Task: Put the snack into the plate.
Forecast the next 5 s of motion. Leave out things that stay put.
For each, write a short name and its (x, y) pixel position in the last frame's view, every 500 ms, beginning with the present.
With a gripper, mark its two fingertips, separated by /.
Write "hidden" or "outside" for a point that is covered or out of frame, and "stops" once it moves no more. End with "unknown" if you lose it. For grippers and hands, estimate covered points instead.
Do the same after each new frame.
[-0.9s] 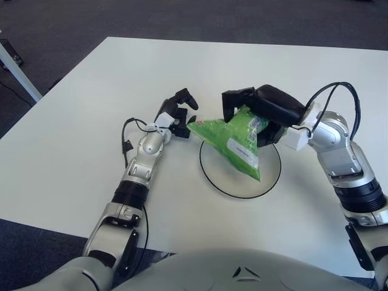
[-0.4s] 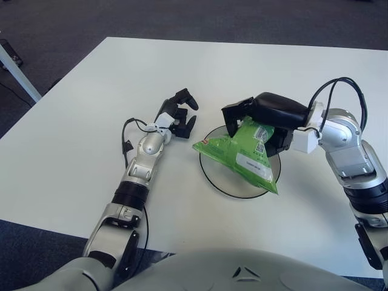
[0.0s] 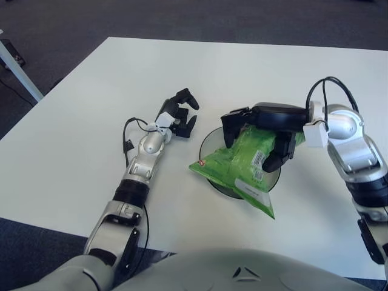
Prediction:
left gripper: (196, 116)/(198, 109) (195, 114)/(197, 107) (194, 113)/(196, 107) (196, 114)/(197, 107) (196, 114)/(197, 108) (196, 115)/(197, 108) (192, 112)/(194, 106) (187, 107)/(190, 101) (182, 102)/(186, 97) (178, 100)/(182, 95) (176, 100)/(180, 96)
right gripper: (265, 169)/(229, 147) (273, 165)/(213, 130) (281, 160)/(218, 110) (302, 144)/(247, 86) (302, 126)/(265, 69) (293, 109)/(278, 57) (305, 92)/(302, 66) (303, 101)/(300, 87) (300, 108)/(298, 105) (295, 113)/(295, 110) (291, 113)/(291, 110)

